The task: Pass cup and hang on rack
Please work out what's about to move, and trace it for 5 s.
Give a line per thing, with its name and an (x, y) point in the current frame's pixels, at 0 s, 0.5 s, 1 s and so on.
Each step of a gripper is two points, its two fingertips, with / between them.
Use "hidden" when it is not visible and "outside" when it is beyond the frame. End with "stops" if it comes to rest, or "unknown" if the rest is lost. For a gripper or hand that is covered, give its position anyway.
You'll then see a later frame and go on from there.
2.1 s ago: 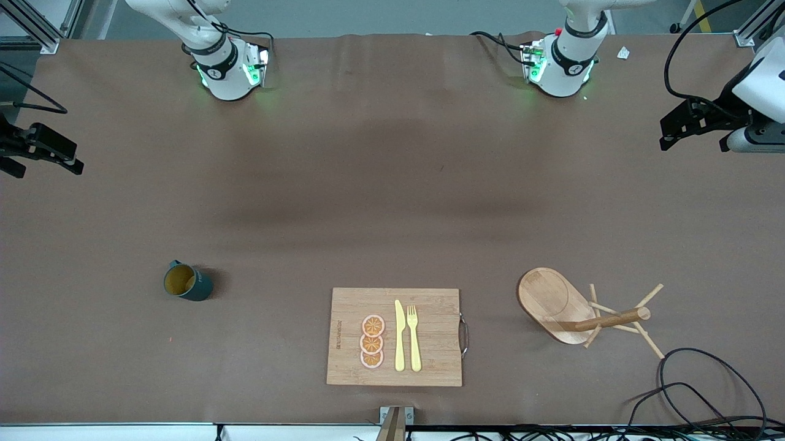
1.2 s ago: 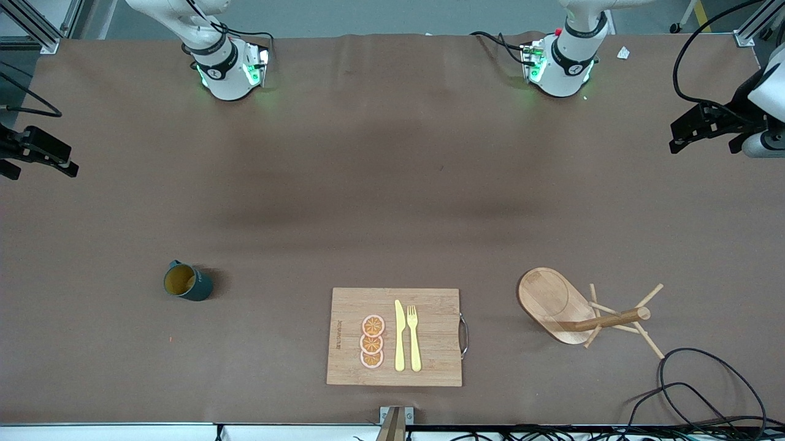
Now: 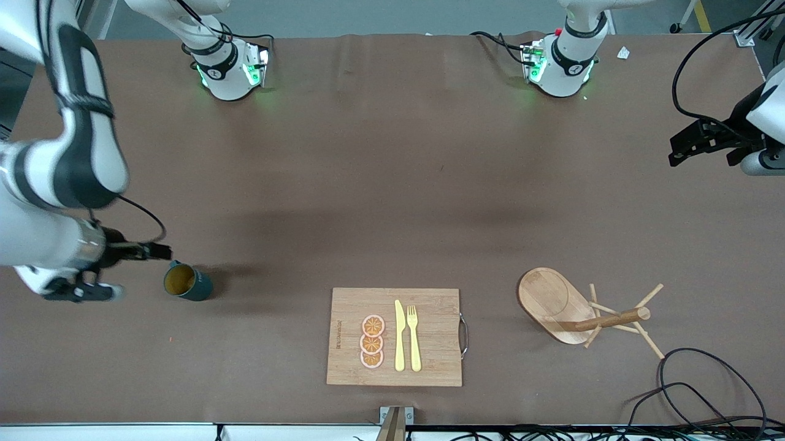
dark teal cup: (188, 282) (188, 282) (189, 283) (209, 282) (260, 281) (325, 270) (407, 242) (440, 232) (446, 230) stops
robot's left gripper: (673, 161)/(726, 160) (673, 169)/(726, 168) (674, 170)/(727, 169) (675, 170)/(728, 169) (673, 171)/(726, 170) (672, 171)/(725, 170) (667, 170)/(720, 170) (662, 161)/(713, 162) (666, 156)/(717, 156) (665, 158)/(715, 153) (591, 167)/(638, 157)
robot's right gripper: (130, 255)/(169, 256) (171, 278)/(206, 283) (177, 281)/(203, 286) (194, 283)/(195, 283) (222, 290)/(224, 290) (332, 265)/(333, 265) (423, 233)/(424, 233) (451, 221)/(452, 221) (441, 227)/(464, 225) (381, 263)/(417, 264) (222, 310)/(260, 312)

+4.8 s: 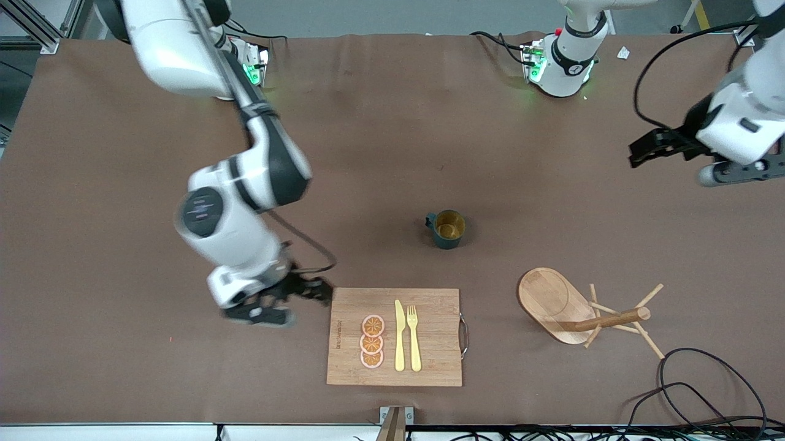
robot's left gripper: (631, 162)/(679, 155) (529, 171)/(576, 159) (453, 183)/(493, 166) (417, 192)/(449, 171) (406, 201)/(431, 177) (407, 207)/(430, 183) (410, 213)/(433, 191) (414, 217)/(436, 195) (420, 226)/(442, 204) (423, 229)/(445, 207) (430, 236)/(452, 214)
robot's right gripper: (286, 299)/(324, 303) (146, 313)/(185, 314) (51, 299)/(93, 299) (7, 243)/(58, 241) (20, 193)/(72, 191) (20, 169)/(76, 168) (22, 169)/(78, 168) (2, 176)/(60, 176) (9, 178)/(66, 177) (21, 182)/(74, 180) (16, 181)/(70, 180)

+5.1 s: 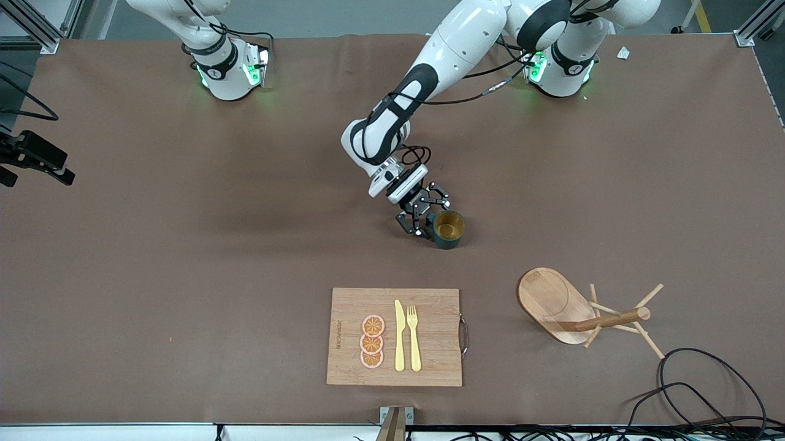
dark teal cup: (446, 229) (445, 232) (446, 232) (446, 232) (446, 233) (443, 226) (449, 221) (482, 219) (519, 235) (545, 251) (553, 264)
robot's left gripper: (430, 236)/(452, 214) (423, 233)/(443, 214) (426, 231)/(441, 217) (430, 230)/(440, 219) (431, 226)/(435, 221) (426, 220)/(431, 215) (428, 213)/(433, 207) (465, 210)/(470, 202) (506, 223)/(509, 215) (538, 243)/(541, 234) (549, 256)/(550, 246)

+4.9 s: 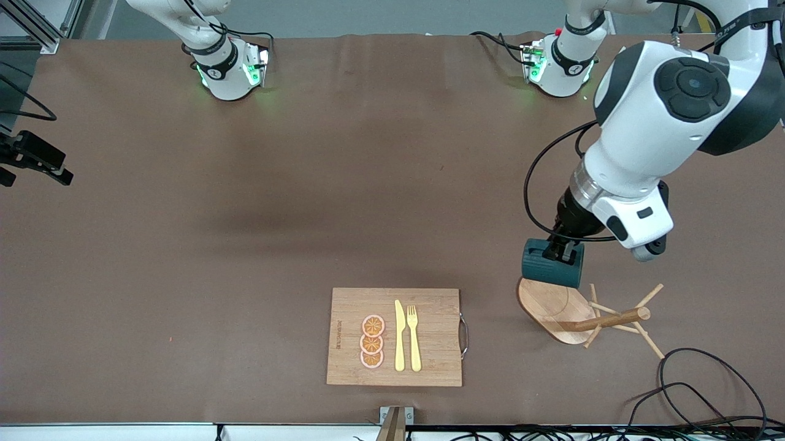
dark teal cup: (552, 263) (559, 269) (560, 281) (569, 294) (575, 300) (584, 304) (588, 306) stops
robot's left gripper: (548, 255)/(550, 246) (563, 261)/(564, 252) (572, 275)/(572, 266) (583, 293)/(582, 283) (588, 298)/(587, 289) (605, 304)/(603, 295) (601, 304)/(599, 295) (600, 306)/(599, 296) (604, 306)/(602, 297) (605, 308)/(603, 297) (613, 321)/(605, 283)

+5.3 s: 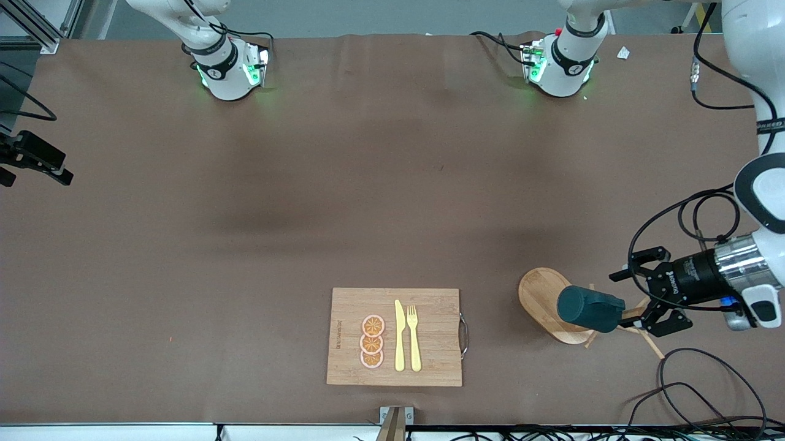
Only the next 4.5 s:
robot's left gripper: (623, 321)/(614, 279) (617, 288)/(629, 253) (645, 253)/(678, 231) (675, 203)/(723, 191) (690, 175)/(742, 166) (691, 148)/(741, 139) (683, 146)/(733, 139) (686, 147)/(736, 140) (686, 148)/(736, 140) (675, 148)/(725, 142)

